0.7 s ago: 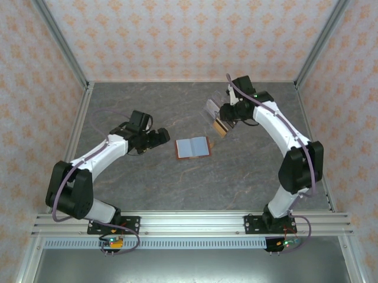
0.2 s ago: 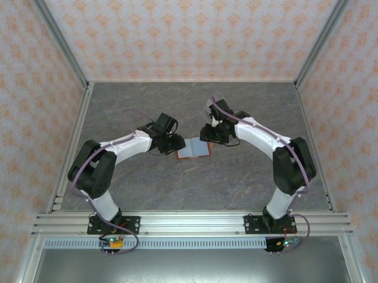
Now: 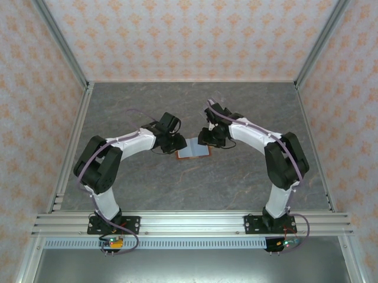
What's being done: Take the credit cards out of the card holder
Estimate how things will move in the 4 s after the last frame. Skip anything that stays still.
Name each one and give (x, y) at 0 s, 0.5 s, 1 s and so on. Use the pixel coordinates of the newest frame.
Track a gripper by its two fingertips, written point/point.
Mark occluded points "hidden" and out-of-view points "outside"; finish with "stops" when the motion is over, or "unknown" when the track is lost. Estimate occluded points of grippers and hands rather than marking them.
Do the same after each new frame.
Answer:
robot's left gripper: (179, 149)/(184, 146) (177, 150)/(184, 148) (182, 150)/(183, 149) (181, 147)/(187, 145) (134, 128)/(153, 119) (97, 141)/(118, 131) (96, 143)/(118, 136) (105, 138)/(126, 133) (114, 134)/(134, 131)
robot's right gripper: (201, 143)/(209, 144) (202, 147)/(210, 148) (203, 149)/(206, 150) (201, 145)/(210, 147) (234, 108)/(256, 115) (273, 121)/(293, 132) (264, 127)/(284, 135) (254, 131)/(275, 135) (256, 129)/(276, 134)

